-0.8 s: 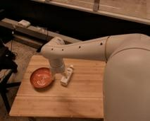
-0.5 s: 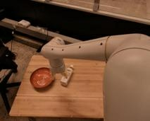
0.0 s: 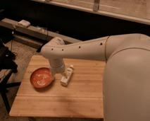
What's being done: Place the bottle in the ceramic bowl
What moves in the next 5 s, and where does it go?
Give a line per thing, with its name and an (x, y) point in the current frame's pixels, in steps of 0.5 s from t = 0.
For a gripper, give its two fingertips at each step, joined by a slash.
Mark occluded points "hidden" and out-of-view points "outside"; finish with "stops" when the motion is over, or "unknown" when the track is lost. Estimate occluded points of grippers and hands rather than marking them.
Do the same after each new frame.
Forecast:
robot's right gripper: (53, 80)/(67, 78) (53, 80)/(67, 78) (53, 80)/(67, 78) (53, 80)/(67, 78) (53, 80)/(67, 78) (53, 80)/(67, 78) (53, 80)/(67, 78) (53, 77)/(66, 75) (58, 72)/(70, 71) (61, 72)/(73, 72) (62, 73)/(73, 73)

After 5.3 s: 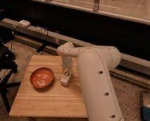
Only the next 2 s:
small white bottle: (67, 76) (66, 75) (57, 74) (47, 74) (43, 73)
robot's right gripper: (63, 74)/(74, 75) (67, 76)/(69, 76) (60, 72)/(61, 72) (47, 73)/(48, 73) (41, 74)/(49, 71)

